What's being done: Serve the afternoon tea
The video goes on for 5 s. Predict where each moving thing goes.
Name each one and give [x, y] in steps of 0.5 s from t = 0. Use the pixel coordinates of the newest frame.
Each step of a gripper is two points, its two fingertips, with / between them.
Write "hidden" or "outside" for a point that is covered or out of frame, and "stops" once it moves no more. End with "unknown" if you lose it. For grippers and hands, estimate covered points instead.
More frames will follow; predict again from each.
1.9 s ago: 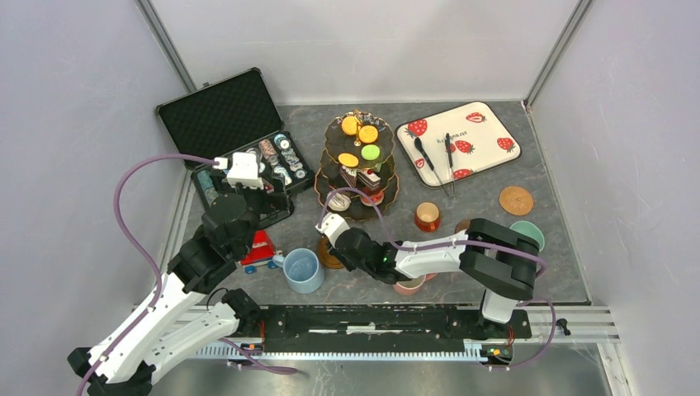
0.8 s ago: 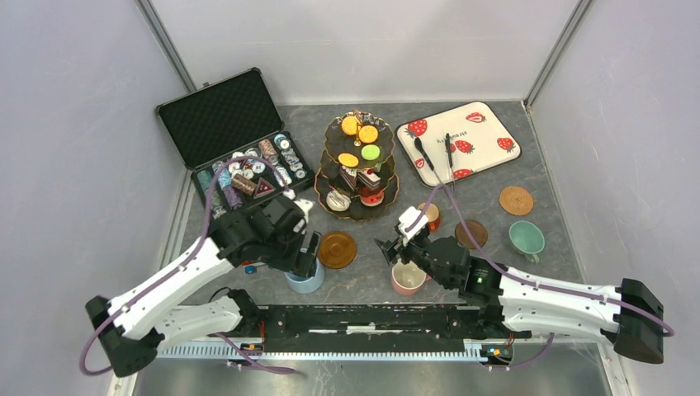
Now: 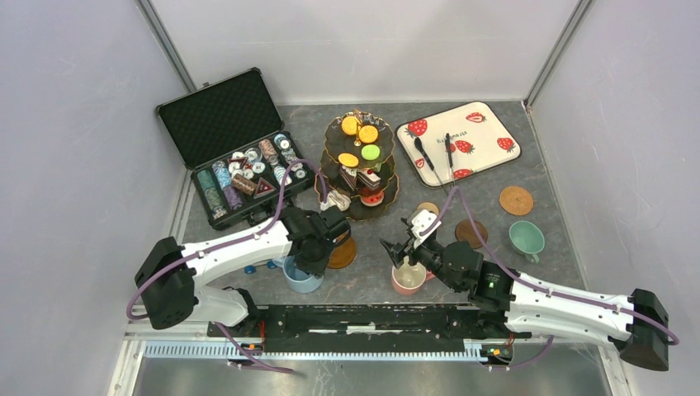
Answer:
blue mug: [302, 272] [298, 273] [321, 243] [330, 241] stops
robot's left gripper: [309, 272]/[317, 276] [311, 275]/[312, 275] [335, 245]/[335, 245] [345, 245]/[345, 245] [348, 250]/[348, 250] [343, 248]/[350, 251] [331, 233]/[353, 241] [292, 202]/[325, 216] [286, 154]/[325, 170] [271, 163]/[310, 176] [278, 163]/[316, 177]
robot's right gripper: [380, 239]/[399, 219] [386, 237]/[406, 219] [391, 232]/[413, 216] [395, 232]/[418, 215] [394, 232]/[418, 215] [394, 232]/[417, 216] [394, 233]/[418, 217] [412, 216]/[441, 207] [396, 219]/[419, 213] [391, 227]/[411, 221] [401, 219]/[422, 213]

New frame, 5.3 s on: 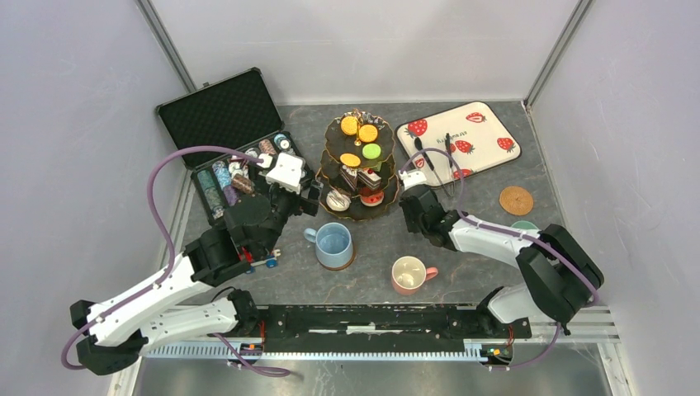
robot's right gripper: [410, 217]/[414, 216] [422, 209]/[423, 208] [427, 217]/[428, 216] [427, 219]/[429, 218] [420, 216]/[434, 209] [432, 240]/[447, 236] [427, 232]/[436, 231] [428, 224]/[436, 223] [430, 231]/[450, 228] [447, 235]/[469, 236] [429, 240]/[443, 241]

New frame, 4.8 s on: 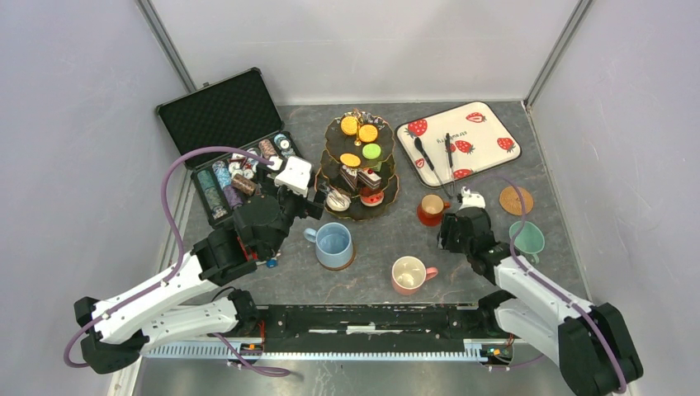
dark brown coaster: hidden hidden hidden [412, 239] [398, 240] [397, 240] [388, 241] [385, 241] [384, 241] [383, 241] [377, 242]
robot's right gripper: [437, 237]/[453, 238] [414, 245]/[427, 245] [402, 241]/[414, 241] [383, 239]/[395, 237] [368, 239]/[381, 234] [377, 236]/[396, 227] [365, 242]/[381, 234] [352, 247]/[366, 240] [372, 240]/[382, 234] [372, 242]/[374, 240] [363, 243]/[366, 241]

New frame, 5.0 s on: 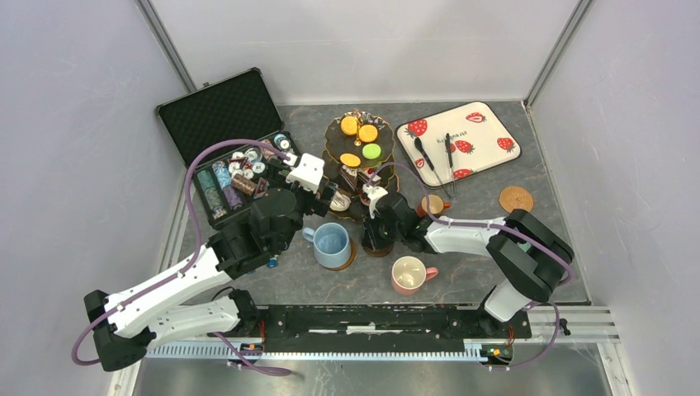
pink mug: [409, 276] [409, 276] [409, 276] [408, 283] [408, 281] [407, 272] [406, 263] [404, 257] [394, 248] [386, 240] [378, 234]
robot's left gripper: [290, 167]/[326, 181] [291, 167]/[326, 182] [292, 167]/[328, 182] [296, 160]/[333, 175] [295, 199]/[329, 206] [318, 237]/[346, 244] [336, 242]/[355, 247] [349, 244]/[358, 247] [344, 239]/[359, 244] [319, 218]/[343, 226] [298, 223]/[323, 230]
robot's right gripper: [363, 243]/[366, 241] [375, 234]/[390, 221] [409, 252]/[425, 239] [413, 259]/[430, 247] [410, 273]/[422, 262] [415, 265]/[416, 265] [412, 252]/[413, 251] [411, 244]/[412, 244] [404, 238]/[405, 238] [393, 228]/[394, 227] [387, 224]/[388, 224]

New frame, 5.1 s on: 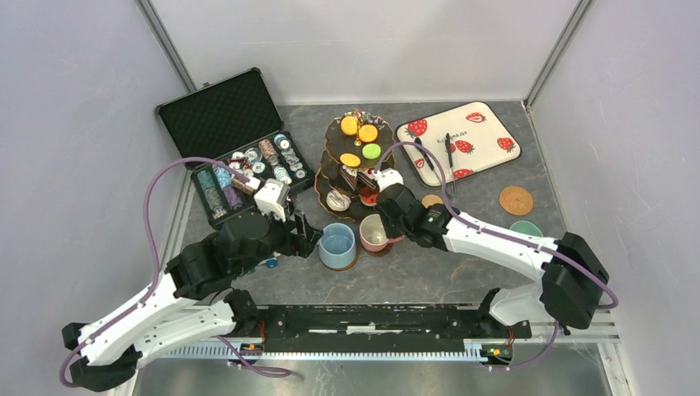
woven orange coaster: [516, 200] [516, 200] [516, 200] [516, 200] hidden hidden hidden hidden hidden [462, 243] [456, 243]
robot's left gripper: [297, 223]/[322, 231] [294, 224]/[321, 232] [293, 220]/[321, 228] [290, 179]/[323, 192] [289, 170]/[324, 184] [264, 169]/[302, 179] [262, 170]/[300, 179] [265, 170]/[303, 180] [270, 170]/[309, 181] [278, 171]/[315, 183] [278, 172]/[315, 184]
robot's right gripper: [386, 223]/[387, 223] [387, 223]/[388, 222] [383, 221]/[390, 218] [384, 210]/[404, 202] [421, 191]/[453, 185] [486, 181]/[516, 191] [489, 197]/[510, 209] [498, 192]/[510, 201] [463, 215]/[474, 220] [437, 240]/[448, 244] [455, 234]/[458, 234]

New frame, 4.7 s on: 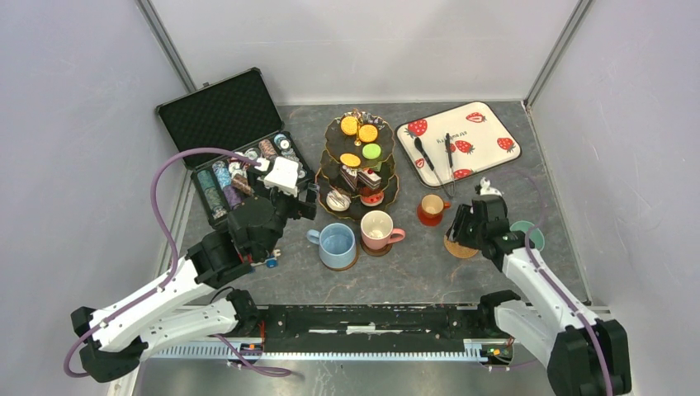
woven orange coaster: [462, 243] [452, 243] [426, 244] [412, 238] [410, 230] [414, 226] stops
mint green cup: [526, 238] [526, 238] [526, 238] [526, 238] [526, 238] [526, 238] [526, 238] [526, 238] [526, 238] hidden [451, 233]
robot's right gripper: [448, 233]/[461, 236] [446, 243]/[449, 243] [415, 245]/[418, 245] [405, 238]/[409, 238] [402, 227]/[406, 228] [406, 223]/[410, 223] [409, 209]/[422, 207] [494, 200]/[522, 209] [495, 234]/[512, 242] [488, 223]/[491, 223] [438, 231]/[440, 231]

